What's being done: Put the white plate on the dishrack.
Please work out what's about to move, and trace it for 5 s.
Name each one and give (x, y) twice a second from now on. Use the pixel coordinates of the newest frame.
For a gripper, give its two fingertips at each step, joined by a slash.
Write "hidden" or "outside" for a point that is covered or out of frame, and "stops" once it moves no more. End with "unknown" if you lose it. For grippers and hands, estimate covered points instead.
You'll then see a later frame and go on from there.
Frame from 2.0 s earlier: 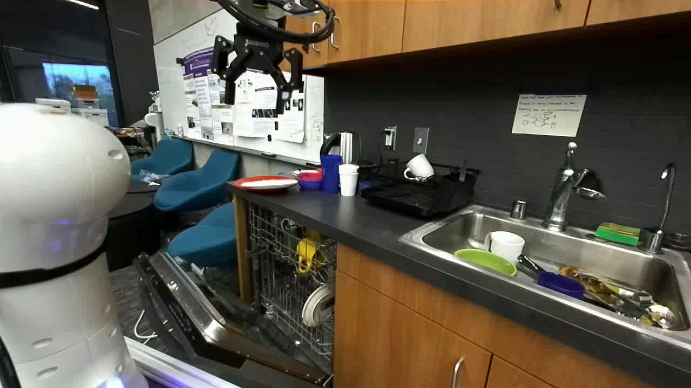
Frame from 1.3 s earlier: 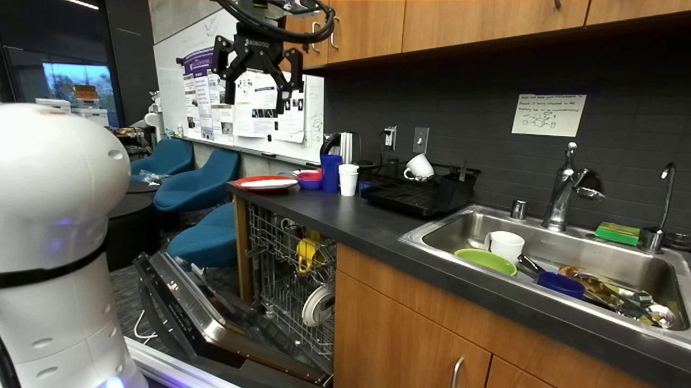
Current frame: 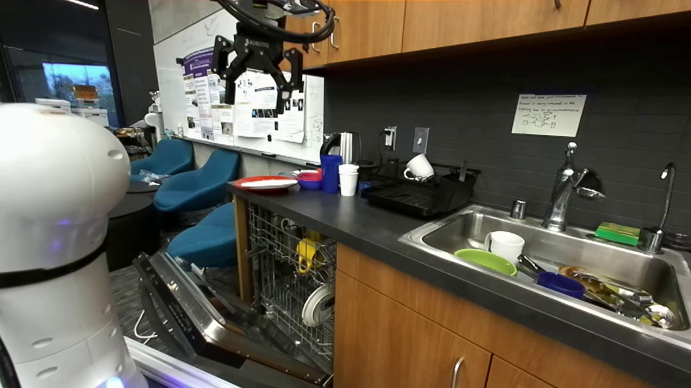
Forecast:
gripper: (279, 118)/(233, 109) (279, 118)/(233, 109) (270, 118)/(225, 107) (223, 120)/(184, 111) (207, 136)/(171, 133) (215, 145)/(182, 145) (218, 153)/(188, 153) (233, 146)/(206, 145) (257, 151)/(232, 149) (265, 160)/(241, 155) (265, 173)/(243, 166)

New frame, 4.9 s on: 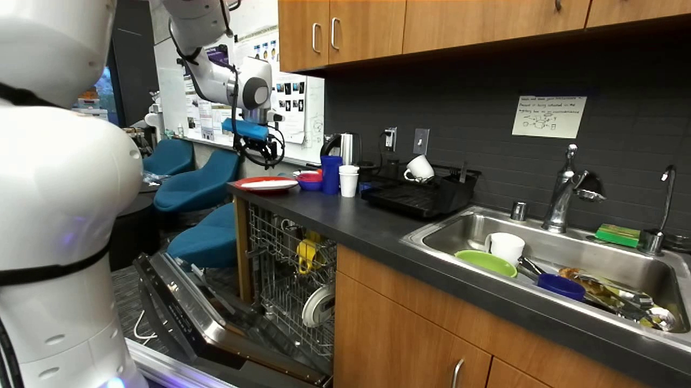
gripper: (265, 169)/(243, 163) (265, 181)/(244, 174) (265, 175)/(245, 167) (270, 181)/(251, 172) (270, 186)/(252, 176) (266, 188)/(249, 177) (276, 186)/(259, 174) (279, 182)/(262, 171) (288, 184)/(271, 174) (288, 187)/(271, 177) (286, 193)/(269, 183)

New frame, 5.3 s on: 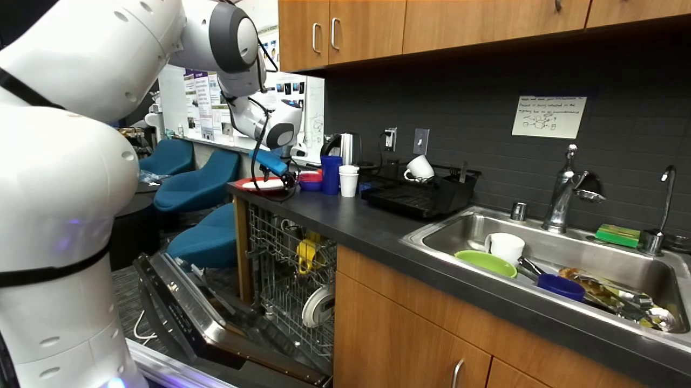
white plate: (267, 184) (266, 184) (265, 182) (266, 176) (269, 160) (289, 139) (309, 117) (332, 102) (358, 107) (372, 100) (371, 93)
gripper: (283, 193)/(265, 182) (280, 192)/(268, 184) (279, 188)/(275, 185) (283, 177)/(281, 176) (280, 154)/(279, 154) (280, 125)/(279, 125) (321, 111)/(320, 111) (342, 91)/(341, 91) (366, 91)/(365, 91) (381, 81)/(379, 81) (377, 71)/(376, 72)

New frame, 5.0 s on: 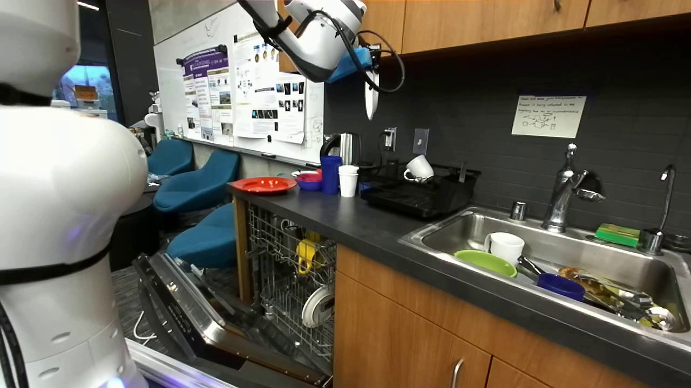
white plate: (371, 93) (371, 104) (373, 119) (374, 127) (375, 133) (376, 139) (385, 134) (386, 137) (392, 143) (398, 150) (394, 153)
gripper: (377, 71)/(376, 72) (372, 84)/(371, 85) (372, 101)/(371, 102) (376, 114)/(375, 114) (379, 119)/(378, 120) (376, 128)/(375, 128) (385, 123)/(384, 123) (386, 126)/(385, 126) (392, 131)/(391, 132) (397, 139)/(396, 139) (393, 143)/(392, 143)

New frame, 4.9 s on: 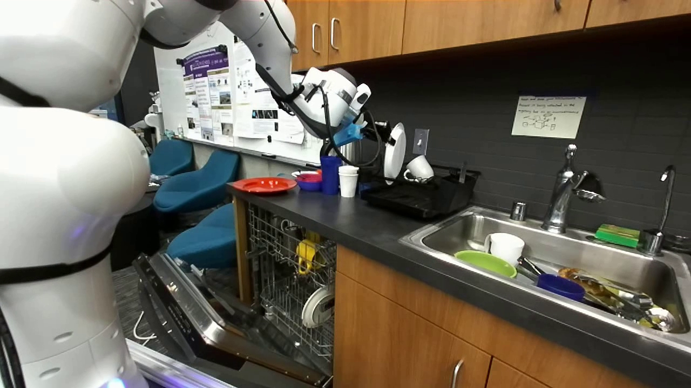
white plate: (394, 153) (392, 156) (392, 161) (391, 162) (390, 165) (393, 167) stops
gripper: (394, 142)/(393, 143) (391, 145)/(390, 145) (391, 151)/(390, 152) (390, 152)/(390, 153) (386, 158)/(385, 158) (387, 162)/(381, 163) (388, 161)/(379, 163) (388, 161)/(379, 163) (382, 163)/(369, 163) (382, 160)/(365, 161) (396, 147)/(379, 153)

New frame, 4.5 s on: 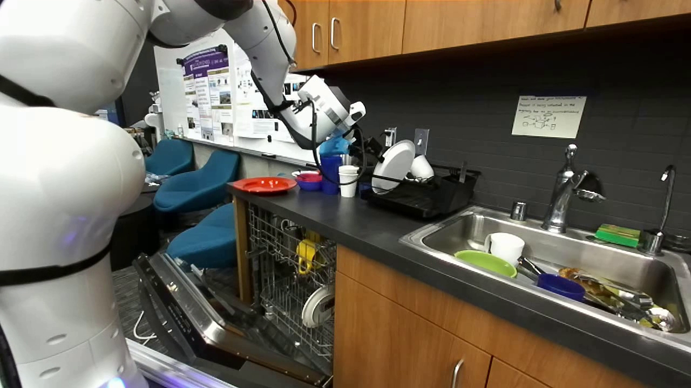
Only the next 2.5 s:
gripper: (381, 160)/(364, 161) (397, 147)/(379, 152) (372, 154)/(354, 158) (354, 148)/(333, 151) (315, 172)/(289, 174) (301, 181)/(267, 181)

